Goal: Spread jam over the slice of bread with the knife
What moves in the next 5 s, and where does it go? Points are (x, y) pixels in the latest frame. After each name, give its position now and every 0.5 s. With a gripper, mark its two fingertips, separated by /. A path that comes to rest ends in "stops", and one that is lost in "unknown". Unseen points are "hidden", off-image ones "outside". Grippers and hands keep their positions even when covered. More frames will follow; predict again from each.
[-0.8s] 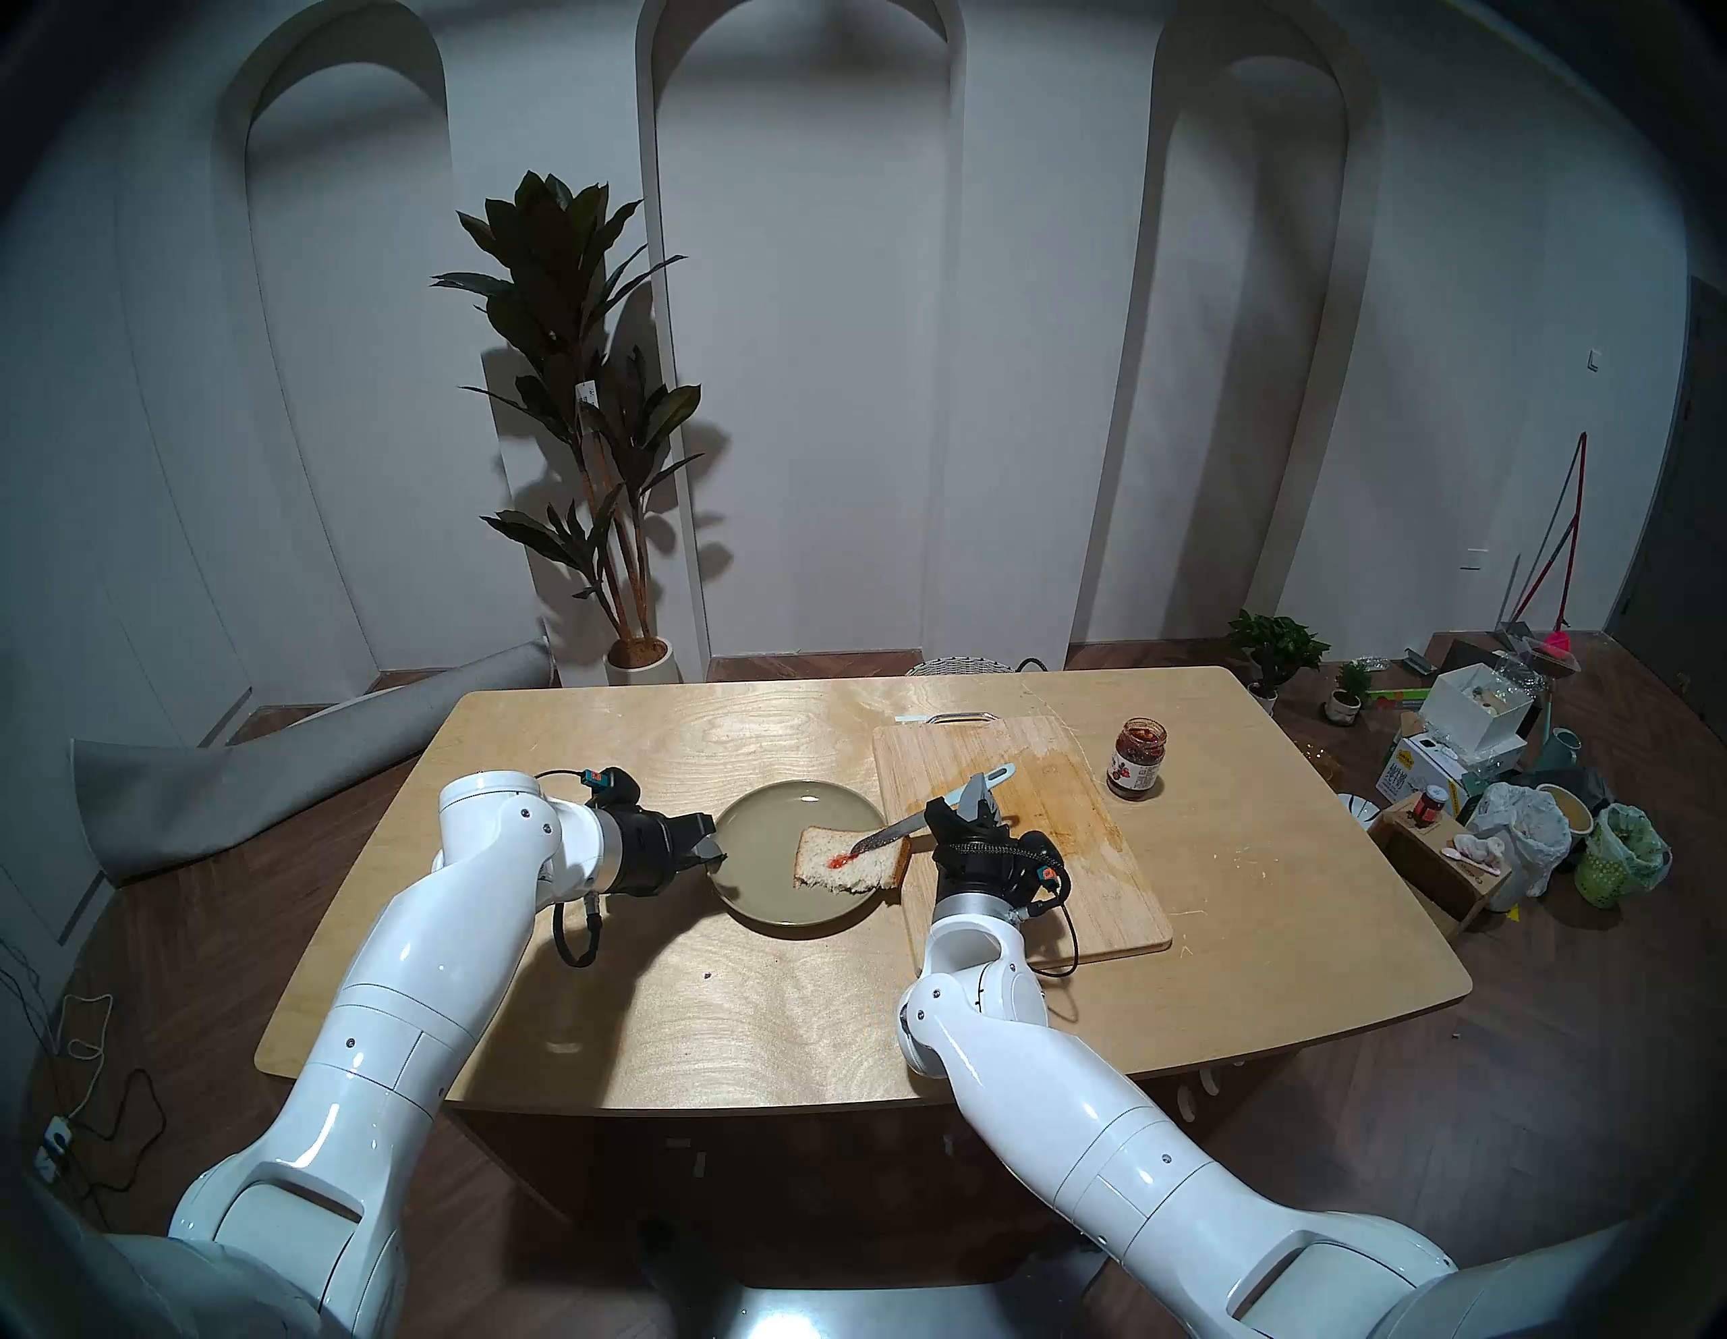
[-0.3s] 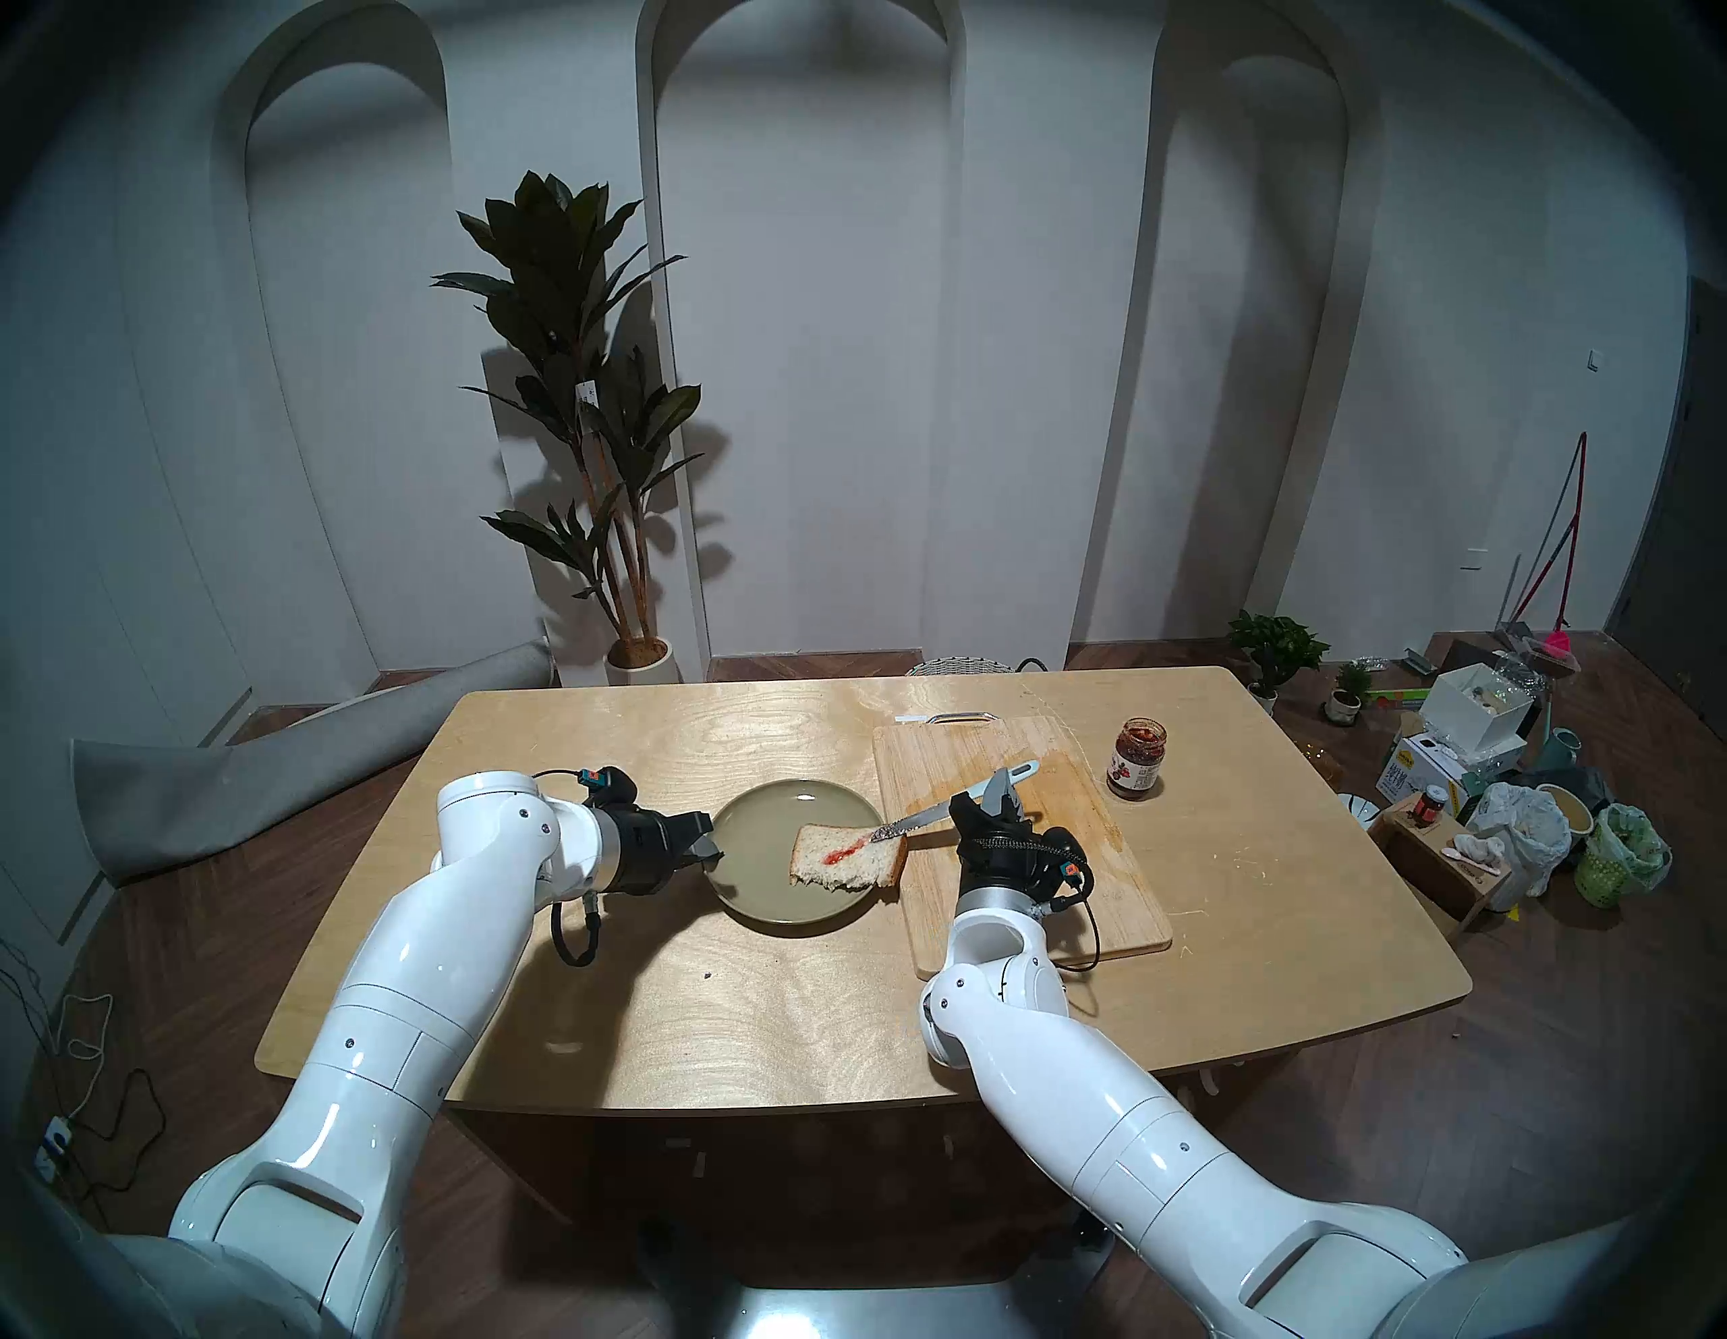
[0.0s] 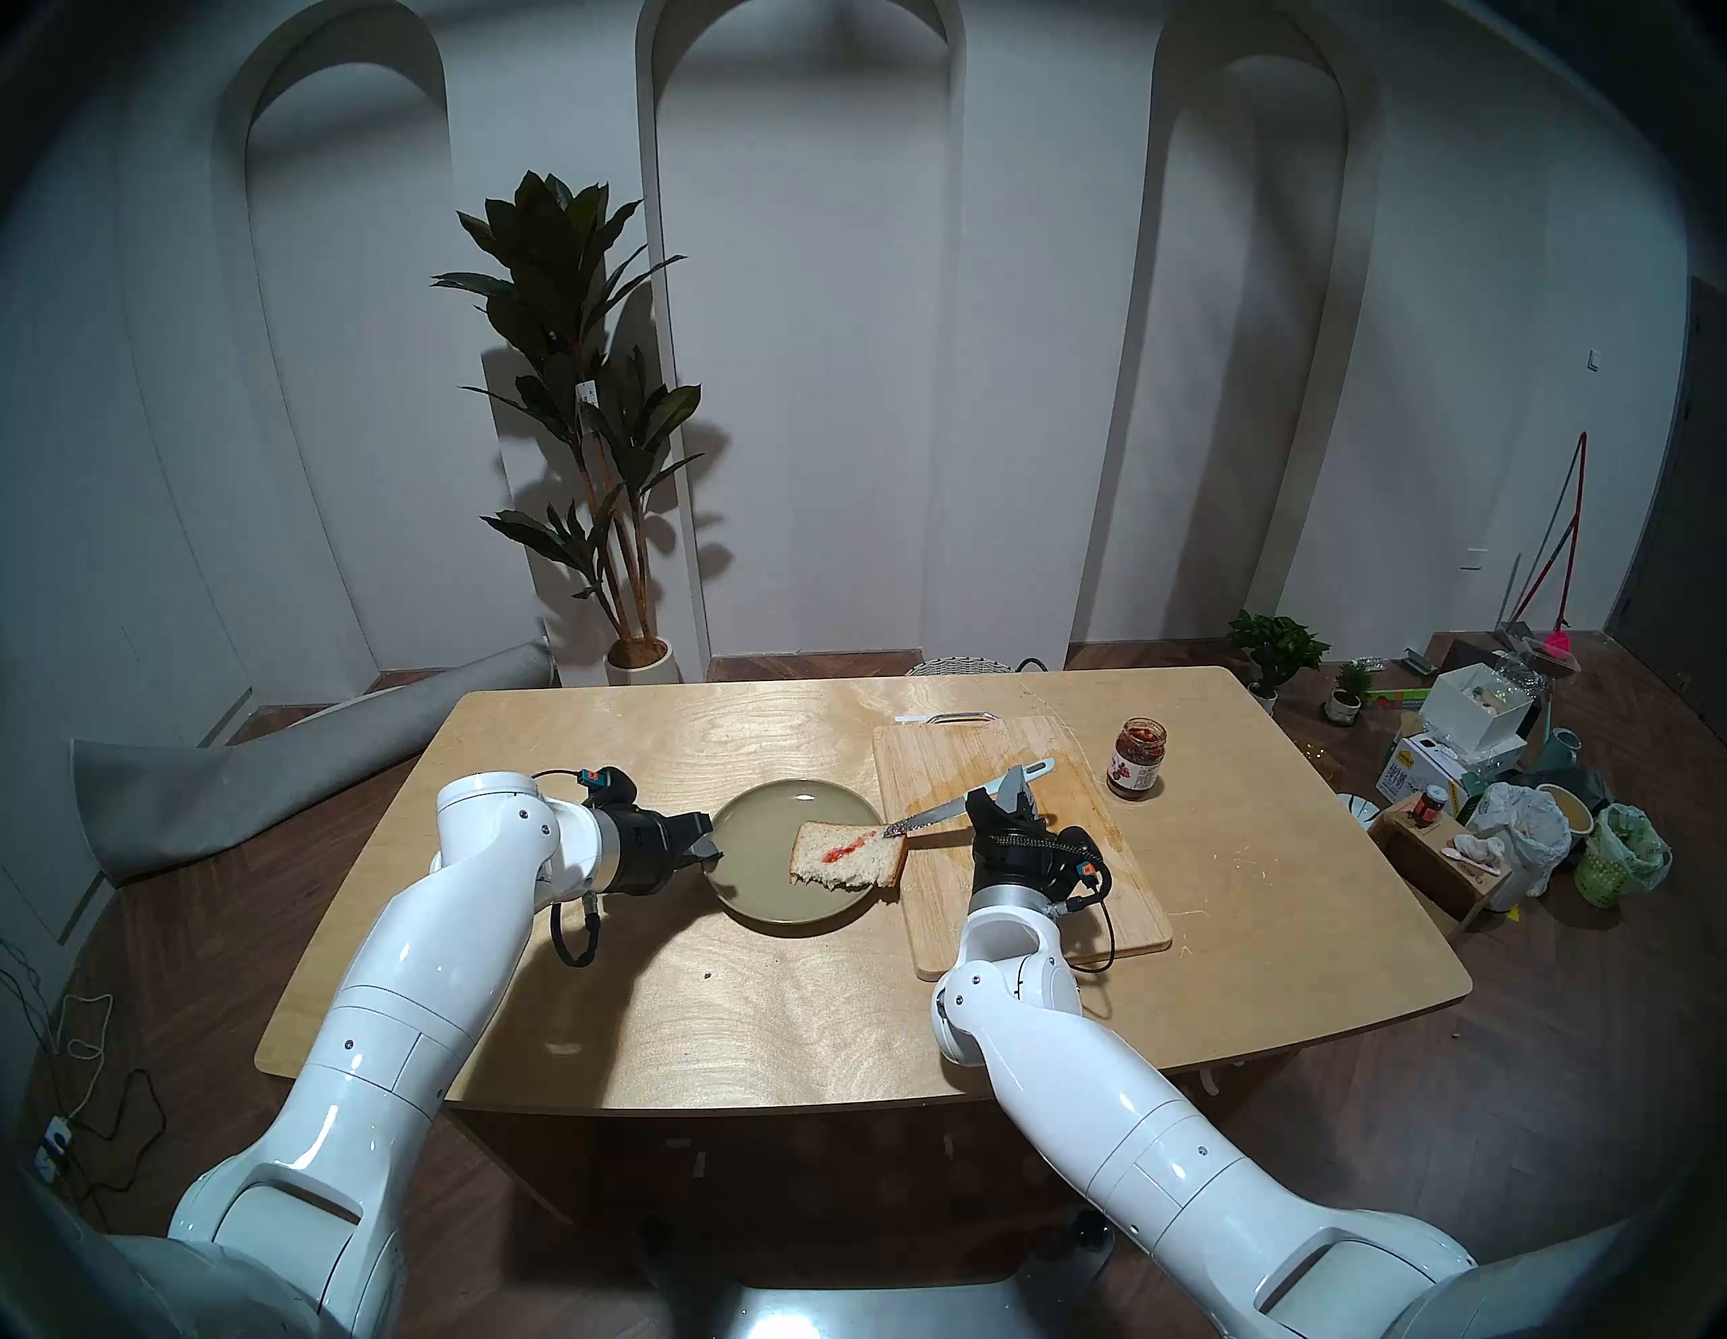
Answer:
knife with light blue handle: (969, 799) (987, 797) (995, 789) (1005, 774) (1036, 732) (1117, 755) (1164, 783) (1154, 804) (1164, 806) (1166, 807) (1146, 801)
robot's left gripper: (704, 856)/(706, 855) (702, 857)/(704, 856) (677, 861)/(732, 836) (680, 800)/(735, 775) (653, 698)/(716, 684) (609, 701)/(679, 688) (601, 704)/(674, 687) (596, 706)/(672, 684) (567, 700)/(646, 673) (556, 698)/(632, 669) (547, 697)/(619, 664)
robot's right gripper: (1008, 771)/(1007, 769) (1025, 764)/(1024, 763) (1033, 761)/(1032, 759) (1044, 745)/(1043, 744) (1077, 704)/(1076, 702) (1158, 744)/(1158, 742) (1210, 764)/(1210, 762) (1175, 778)/(1175, 776) (1171, 795)/(1171, 793) (1200, 783)/(1201, 781) (1183, 765)/(1183, 763)

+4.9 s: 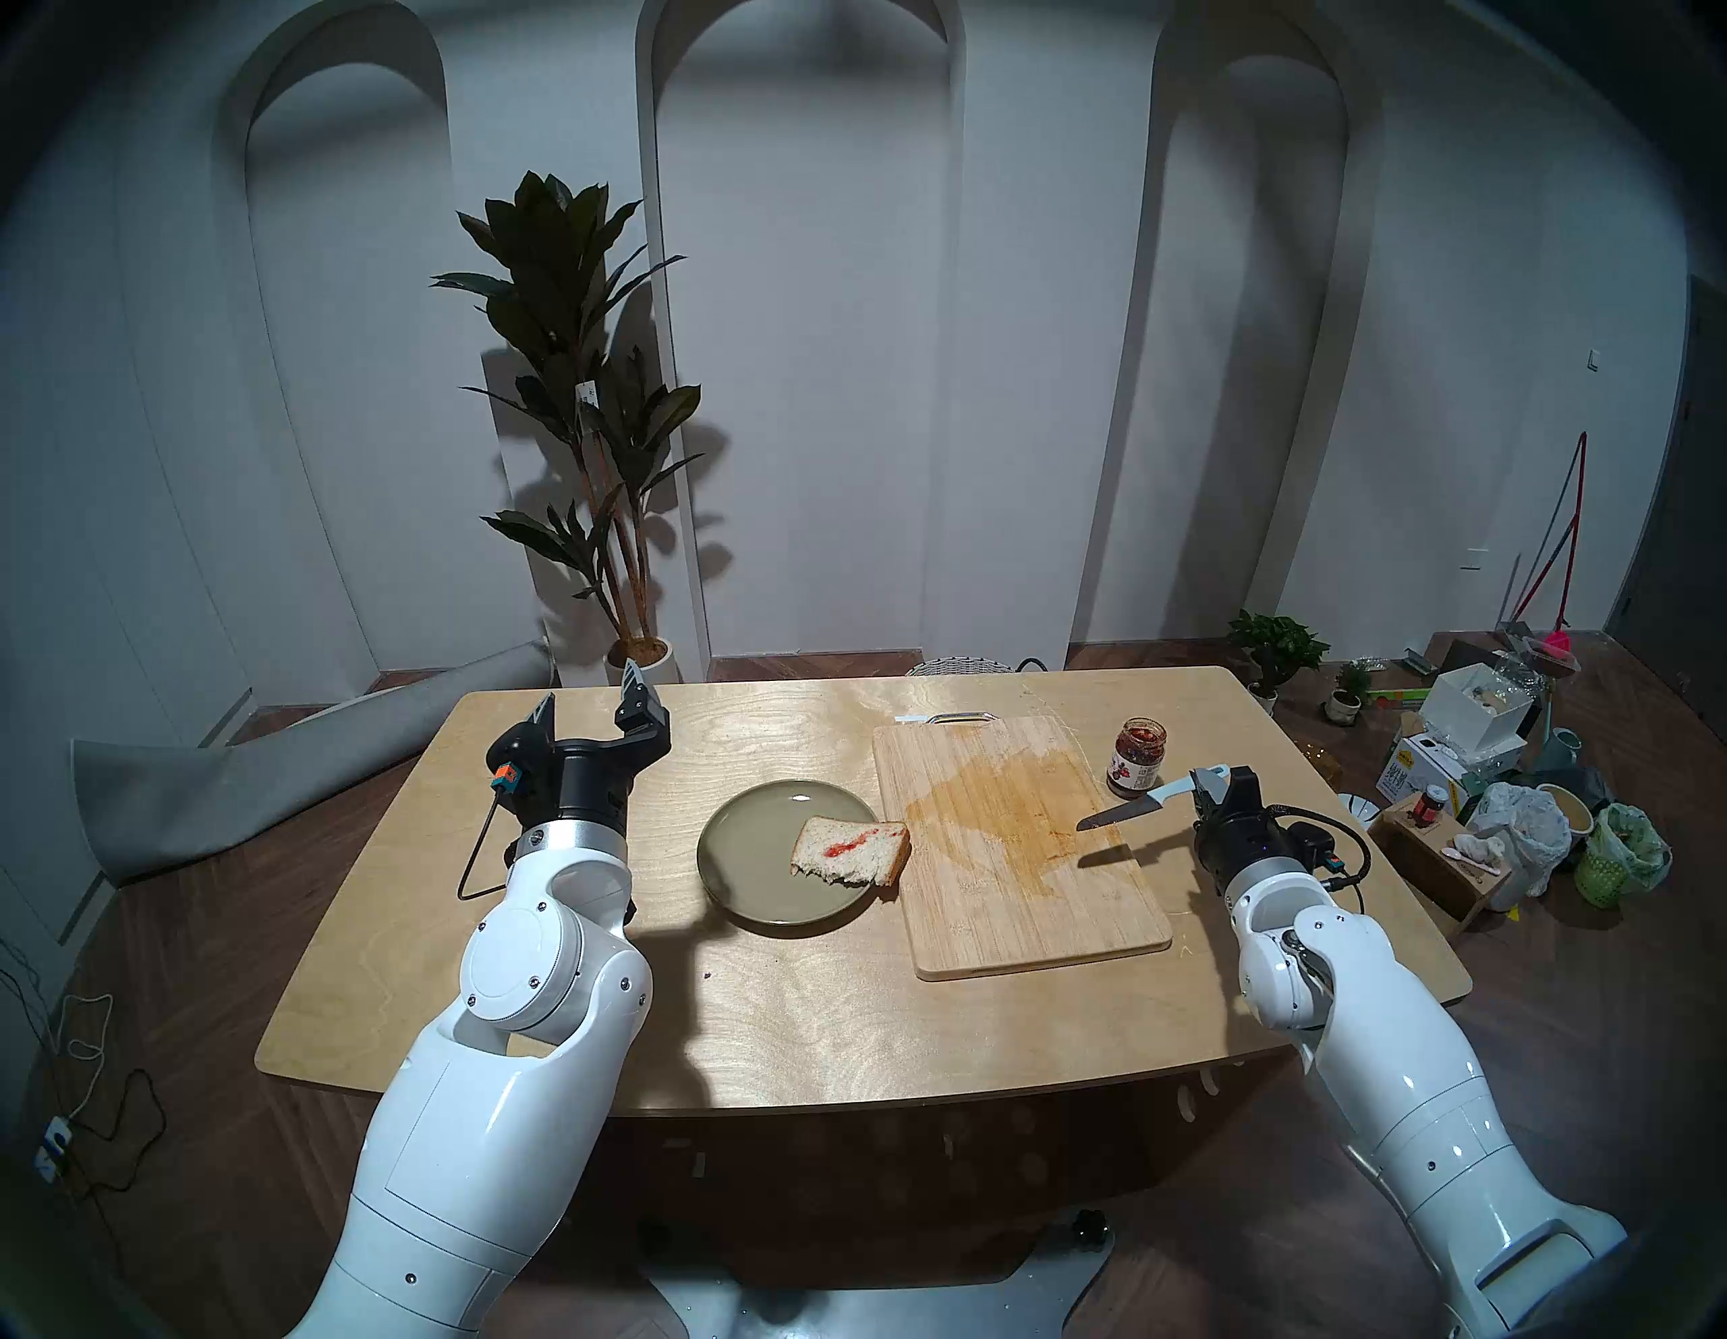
knife with light blue handle: (1149, 799) (1134, 806) (1118, 814) (1118, 822) (1123, 834) (1111, 846) stops
robot's left gripper: (546, 697)/(620, 665) (544, 698)/(615, 664) (539, 704)/(608, 669) (541, 709)/(609, 675) (551, 713)/(618, 681) (544, 715)/(610, 682) (545, 718)/(611, 684) (556, 702)/(621, 667) (563, 677)/(642, 658) (562, 687)/(645, 677) (573, 691)/(658, 700)
robot's right gripper: (1184, 771)/(1184, 769) (1170, 771)/(1170, 769) (1149, 782)/(1148, 780) (1159, 794)/(1159, 792) (1160, 805)/(1159, 804) (1152, 823)/(1143, 797) (1145, 842)/(1124, 785) (1176, 799)/(1155, 735) (1173, 739)/(1150, 677) (1190, 682)/(1139, 649) (1178, 695)/(1120, 671)

